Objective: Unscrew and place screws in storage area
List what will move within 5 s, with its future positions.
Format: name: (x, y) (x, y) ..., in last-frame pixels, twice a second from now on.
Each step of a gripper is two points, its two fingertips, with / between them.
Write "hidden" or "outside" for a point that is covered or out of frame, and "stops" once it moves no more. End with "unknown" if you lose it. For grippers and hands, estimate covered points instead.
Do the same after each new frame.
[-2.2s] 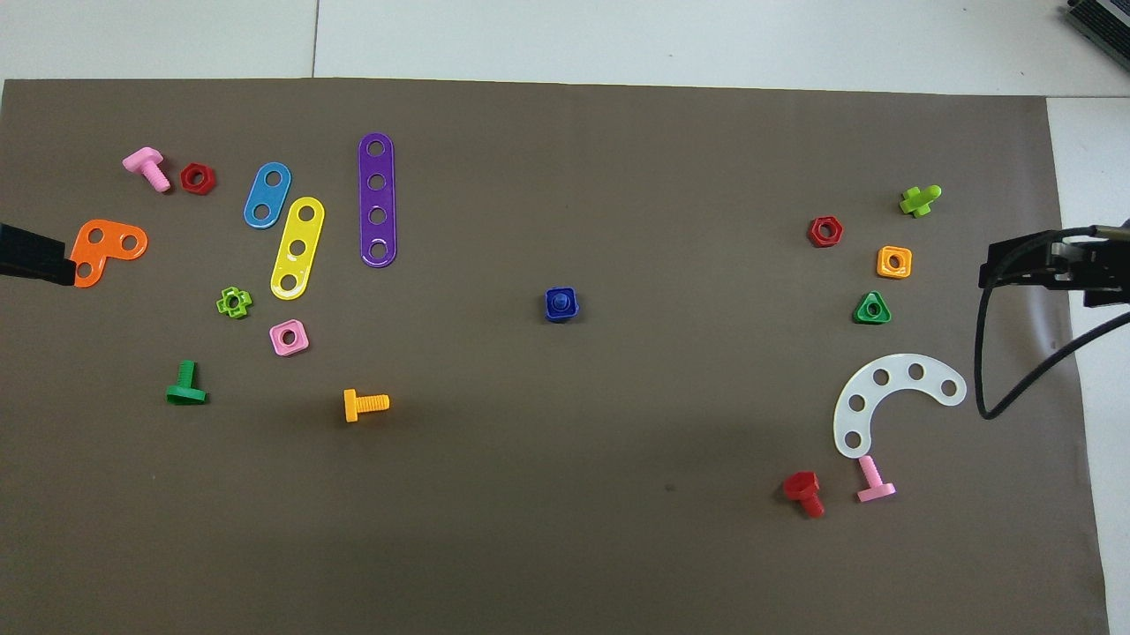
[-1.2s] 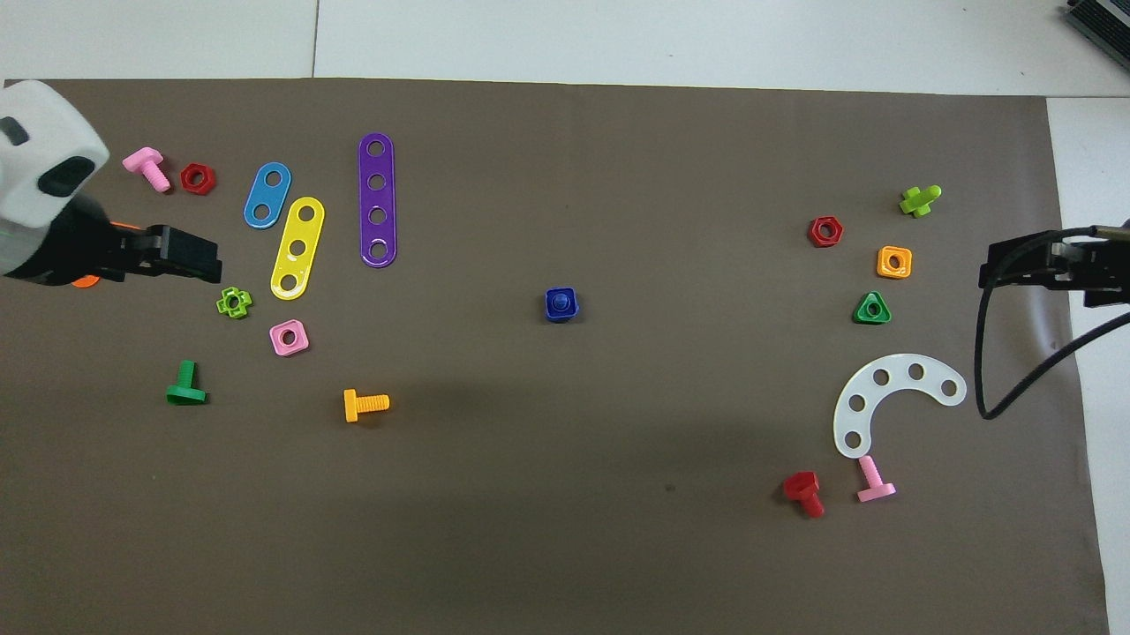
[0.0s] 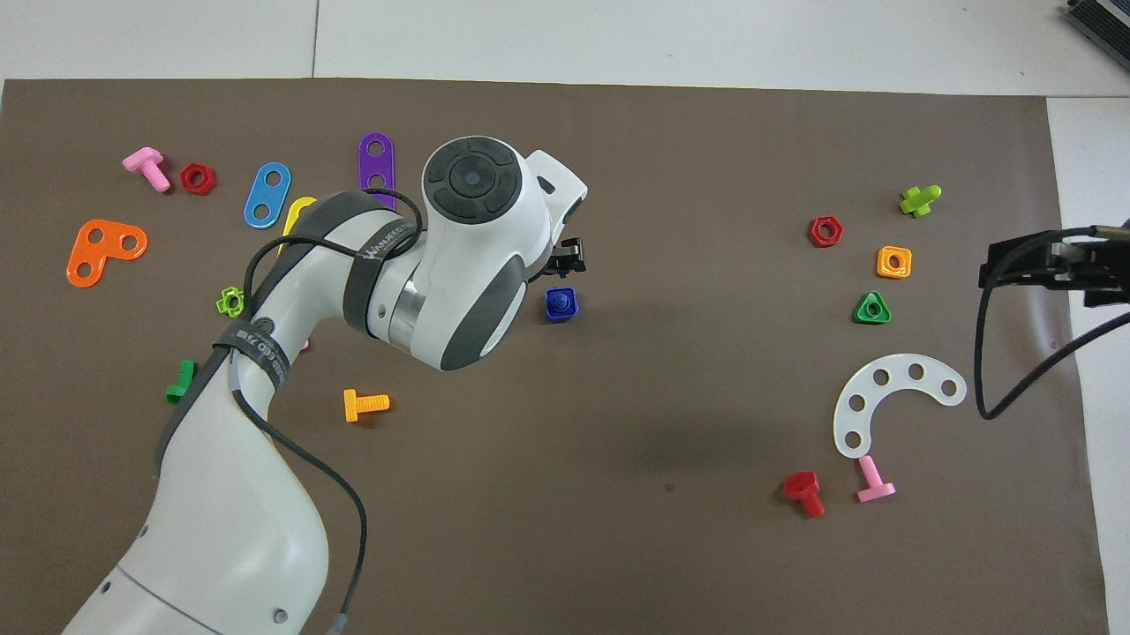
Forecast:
robot's left gripper: (561, 267)/(499, 273) (576, 272)/(519, 275) (580, 282)/(525, 282) (578, 283)/(527, 283) (578, 289)/(528, 290) (582, 295)/(534, 295) (582, 302)/(537, 302) (581, 302)/(538, 302) stops

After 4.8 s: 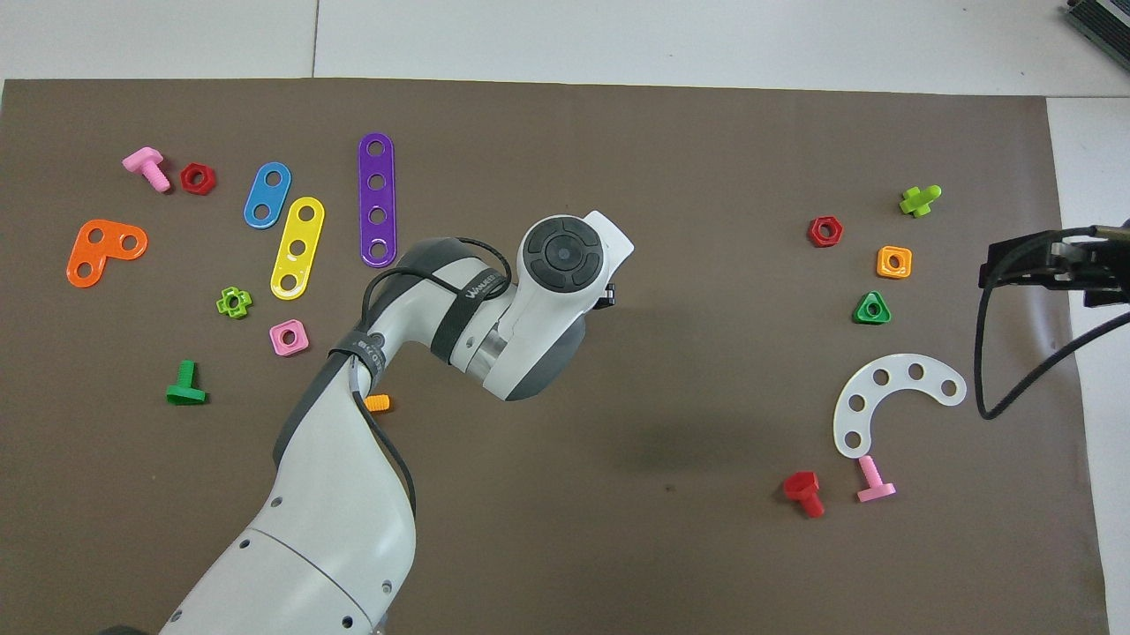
blue square nut: hidden hidden hidden hidden hidden (427, 265) (398, 280) (364, 298) stops
robot's left gripper: (574, 300)/(544, 300) (571, 302)/(541, 302) (573, 300)/(543, 301) (575, 298)/(544, 300) (559, 278)/(527, 282) (470, 249)/(437, 250) (386, 293)/(354, 288) (374, 292)/(331, 283) (329, 259)/(263, 251) (198, 243)/(120, 238) (93, 293)/outside
robot's right gripper: (1087, 294)/(988, 277) (1087, 294)/(988, 277) (1087, 294)/(988, 277) (1087, 294)/(988, 277) (1087, 294)/(988, 277) (1085, 295)/(986, 278) (992, 268)/(900, 262) (723, 254)/(647, 246) (617, 256)/(546, 252) (580, 288)/(516, 292) (589, 290)/(534, 296)

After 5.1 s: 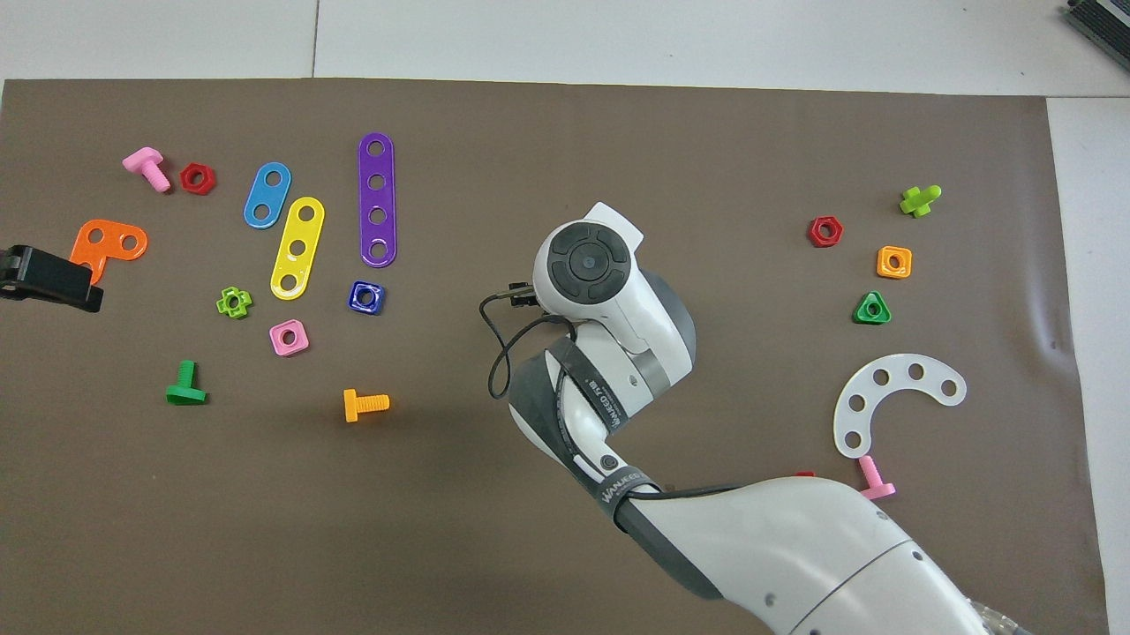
blue triangular-head screw: hidden hidden hidden hidden (682, 235) (777, 233) (819, 279) (823, 305) stops
robot's left gripper: (83, 301)/outside (96, 293)/outside (113, 291)/(13, 288) (106, 286)/(4, 282) (107, 287)/(7, 284) (109, 288)/(9, 285) (113, 291)/(13, 288) (121, 296)/(25, 295) stops
robot's right gripper: (585, 292)/(537, 298) (582, 302)/(547, 307) (576, 305)/(546, 309) (565, 303)/(552, 304) (684, 235)/(670, 235) (809, 232)/(795, 232) (835, 285)/(823, 284) (830, 306)/(817, 305) (856, 289)/(808, 287) (991, 262)/(911, 246) (1114, 318)/(1015, 294)

